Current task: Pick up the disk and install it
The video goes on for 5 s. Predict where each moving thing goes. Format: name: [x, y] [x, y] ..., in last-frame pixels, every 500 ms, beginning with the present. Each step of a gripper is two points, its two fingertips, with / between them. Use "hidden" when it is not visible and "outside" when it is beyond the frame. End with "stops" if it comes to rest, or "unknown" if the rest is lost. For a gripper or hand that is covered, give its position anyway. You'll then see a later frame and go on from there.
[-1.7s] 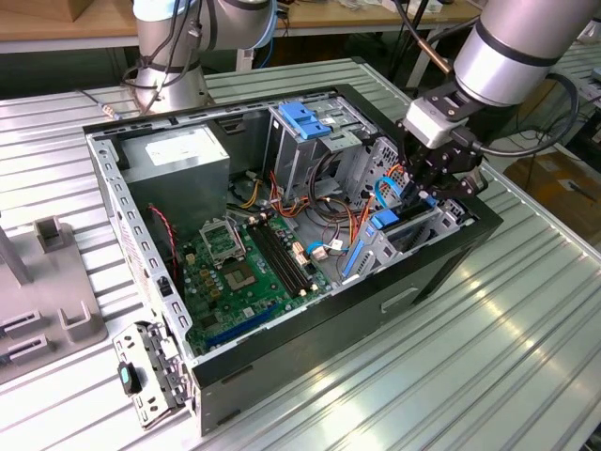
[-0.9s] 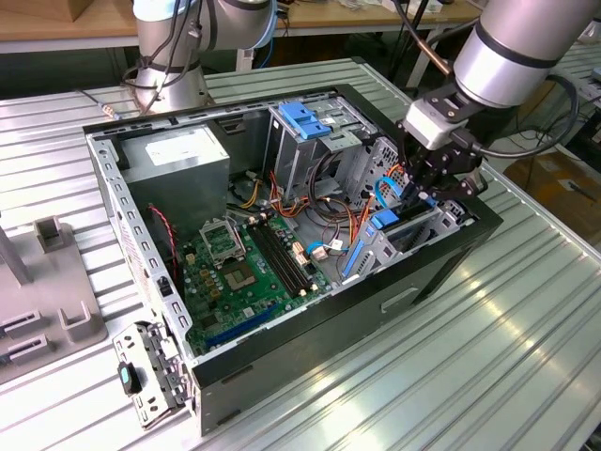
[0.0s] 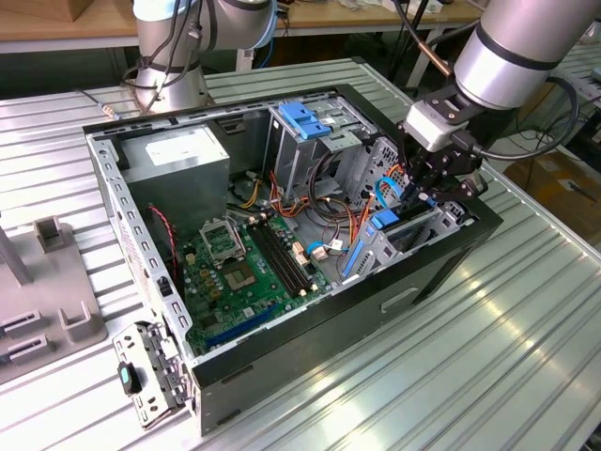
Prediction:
gripper: [411, 198]/[414, 201] [410, 198]/[414, 201] [410, 199]/[413, 203] [410, 200]/[413, 203] [410, 200]/[413, 203] [408, 198]/[414, 205] [405, 194]/[418, 208] [408, 190]/[421, 203] [410, 186]/[423, 199] [411, 185]/[425, 198] [416, 183]/[429, 197]

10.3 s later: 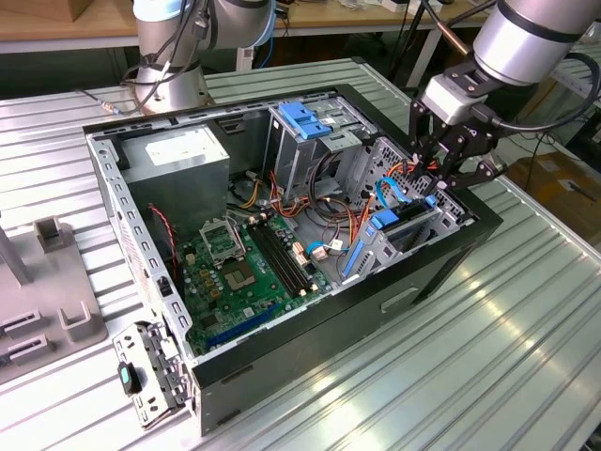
gripper: [418, 177]/[431, 191] [418, 177]/[432, 190] [419, 175]/[433, 189] [419, 175]/[433, 188] [418, 174]/[432, 187] [418, 173]/[431, 187] [419, 172]/[432, 185] [420, 170]/[433, 184] [422, 169]/[436, 182] [426, 166]/[439, 179] [429, 164]/[442, 177]

